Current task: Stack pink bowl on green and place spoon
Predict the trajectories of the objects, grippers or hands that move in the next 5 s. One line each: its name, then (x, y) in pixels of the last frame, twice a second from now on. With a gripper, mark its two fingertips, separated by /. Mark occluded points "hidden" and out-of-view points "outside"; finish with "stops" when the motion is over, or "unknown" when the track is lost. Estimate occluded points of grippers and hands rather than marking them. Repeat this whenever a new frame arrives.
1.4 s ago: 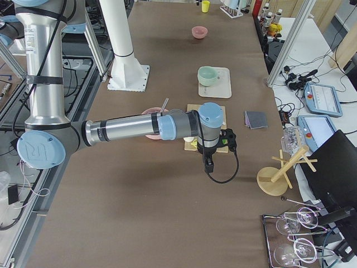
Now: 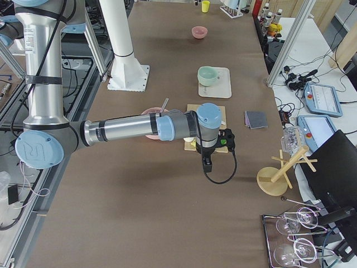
small pink bowl: (200, 32) (200, 32) (200, 32) (200, 32) (201, 32) (204, 33) (209, 42) (211, 55) (208, 67) stops
left gripper: (197, 6)/(197, 4) (197, 8)/(197, 7) (197, 11)/(197, 10) (198, 19)/(199, 17) (201, 30)/(201, 28) (206, 31)/(206, 30) (211, 39)/(211, 37) (212, 51)/(212, 50) (209, 64)/(209, 63) (208, 65)/(208, 64) (208, 67)/(208, 65)
right gripper: (208, 172)/(208, 170) (208, 171)/(208, 168) (208, 169)/(208, 167) (207, 167)/(207, 164) (207, 162)/(207, 160) (209, 156)/(209, 153) (207, 141)/(207, 139) (204, 128)/(204, 126) (205, 126)/(205, 123) (208, 126)/(209, 123) (212, 126)/(213, 123)

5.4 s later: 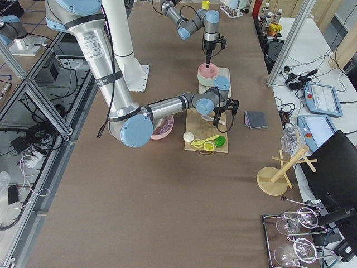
white spoon: (213, 119) (214, 110) (216, 100) (215, 88) (213, 75) stops
left gripper: (208, 68)/(208, 66) (206, 62)/(206, 61) (205, 57)/(205, 55) (205, 47)/(205, 46) (206, 37)/(206, 35) (206, 28)/(206, 26) (206, 13)/(206, 11) (203, 10)/(203, 8) (199, 6)/(199, 5) stops
right gripper: (215, 126)/(216, 123) (217, 115)/(217, 113) (218, 104)/(218, 102) (216, 91)/(216, 89) (213, 76)/(213, 75) (212, 98)/(212, 96) (215, 150)/(215, 148) (215, 159)/(215, 157) (215, 167)/(215, 165) stops

